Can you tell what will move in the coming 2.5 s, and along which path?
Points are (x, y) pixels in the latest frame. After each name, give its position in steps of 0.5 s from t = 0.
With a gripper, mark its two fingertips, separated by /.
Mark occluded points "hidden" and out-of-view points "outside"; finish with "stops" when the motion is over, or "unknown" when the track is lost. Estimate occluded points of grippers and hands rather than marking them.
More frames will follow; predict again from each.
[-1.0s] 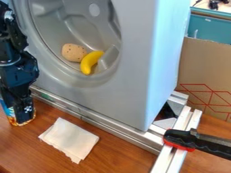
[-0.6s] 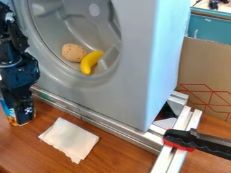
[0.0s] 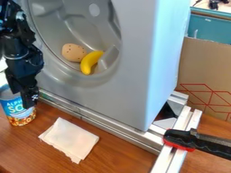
alphabet soup can: (17, 104) (17, 104) (17, 104) (15, 103) (12, 113) (8, 124)
black robot gripper: (30, 107)/(16, 92) (29, 95)/(16, 82) (25, 95)/(11, 83) (23, 99)/(9, 87) (15, 115)/(3, 102) (8, 132)/(0, 117)

